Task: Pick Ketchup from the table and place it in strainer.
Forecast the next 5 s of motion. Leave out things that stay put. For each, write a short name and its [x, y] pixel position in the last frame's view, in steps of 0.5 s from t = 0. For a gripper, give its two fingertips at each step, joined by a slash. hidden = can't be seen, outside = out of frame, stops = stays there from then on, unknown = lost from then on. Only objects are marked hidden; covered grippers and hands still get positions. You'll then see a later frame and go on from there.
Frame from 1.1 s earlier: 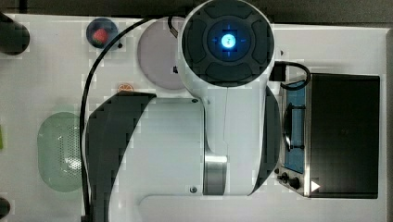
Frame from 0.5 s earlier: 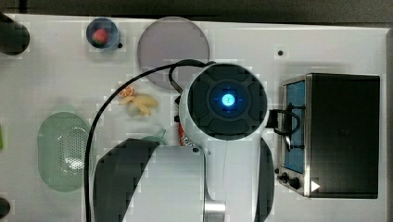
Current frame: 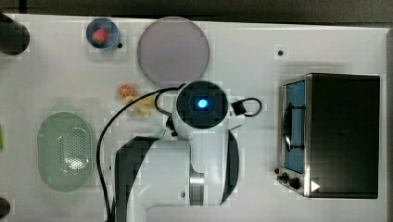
red ketchup bottle: hidden hidden hidden [189, 132] [191, 130] [191, 128] [182, 124] [131, 132] [86, 141] [73, 148] [73, 151]
gripper: [213, 143]/[182, 129] [204, 130]/[174, 132] [202, 132]/[175, 135] [202, 136]/[178, 139] [200, 136]/[182, 138] [203, 138]/[184, 140] [196, 134]/[172, 138] [135, 145]/[111, 148] [90, 154]/[67, 155] [78, 158]/[55, 157] [84, 159]/[54, 156]

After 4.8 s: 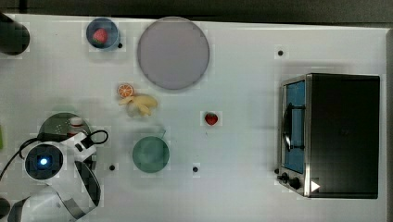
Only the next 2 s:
gripper: [85, 164]/[56, 161] [78, 140]/[46, 136] [125, 110]/[92, 93] [252, 113]/[226, 80] [278, 116]/[252, 78]

